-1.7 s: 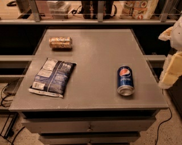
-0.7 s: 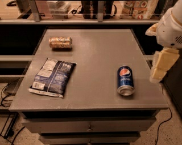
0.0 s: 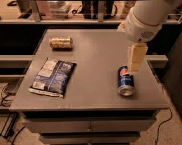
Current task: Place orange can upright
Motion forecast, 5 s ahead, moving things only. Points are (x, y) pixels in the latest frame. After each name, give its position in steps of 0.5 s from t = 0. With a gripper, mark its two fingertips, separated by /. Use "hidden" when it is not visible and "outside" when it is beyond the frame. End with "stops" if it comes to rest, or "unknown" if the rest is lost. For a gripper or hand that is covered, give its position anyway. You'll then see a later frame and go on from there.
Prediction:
robot gripper: (133, 73)/(118, 30) (111, 68)/(93, 28) (104, 65)/(85, 27) (97, 63)/(76, 27) (88, 59)/(66, 27) (77, 56)/(55, 27) (71, 54)/(51, 27) (70, 55)/(51, 27) (71, 56)/(54, 30) (72, 56)/(54, 30) (69, 55)/(53, 30)

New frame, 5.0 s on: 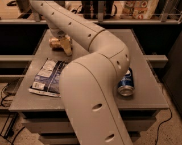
orange can: (61, 43) (59, 43) (58, 42) (57, 42) (57, 42) (62, 40) (67, 39) (71, 38) (73, 38) (77, 37) (82, 37)
robot gripper: (69, 55)/(53, 30) (66, 49)/(57, 35) (65, 48)/(58, 36) (64, 48)/(58, 36) (64, 48)/(58, 35) (68, 48)/(64, 34) (72, 48)/(69, 33) (76, 47)/(73, 33) (77, 48)/(75, 33) (79, 47)/(79, 32) (82, 48)/(84, 33)

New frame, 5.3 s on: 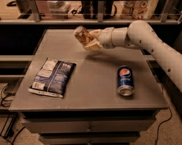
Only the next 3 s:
orange can: (85, 37) (89, 39) (91, 40) (93, 41) (95, 42) (97, 42) (99, 40)
robot gripper: (85, 48)/(88, 34) (88, 50)/(92, 36) (90, 51)/(94, 38) (91, 52)/(96, 39) (92, 52)/(97, 40) (93, 52)/(99, 40) (95, 51)/(101, 39)

